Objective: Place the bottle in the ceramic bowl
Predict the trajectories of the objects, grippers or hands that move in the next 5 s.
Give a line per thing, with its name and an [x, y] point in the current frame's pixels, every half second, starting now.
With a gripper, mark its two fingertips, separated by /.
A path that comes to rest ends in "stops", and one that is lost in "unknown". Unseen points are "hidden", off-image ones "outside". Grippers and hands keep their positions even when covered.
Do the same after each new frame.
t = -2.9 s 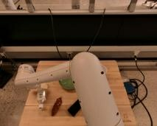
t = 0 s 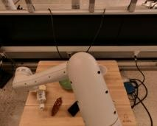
clear plastic bottle with white cap: [41, 97] [41, 97] [41, 97] [39, 96] [39, 91] [45, 86] [55, 82] [62, 79] [66, 77] [68, 79] [70, 79]
robot's right gripper: [44, 91]/[28, 91] [46, 92]/[29, 93] [45, 92]/[32, 94] [40, 93]/[38, 94] [39, 90]/[38, 90] [48, 84]/[47, 84] [57, 80]/[56, 80] [66, 77]/[63, 77] [74, 77]/[63, 74] [77, 80]/[64, 76] [77, 78]/[63, 74]

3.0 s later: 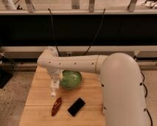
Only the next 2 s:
clear plastic bottle with white cap: [55, 82] [62, 79] [66, 77] [68, 79] [70, 79]
robot's right gripper: [57, 80]/[56, 80] [66, 77]/[63, 77] [74, 77]/[63, 74] [77, 80]/[64, 76] [77, 78]/[63, 74]

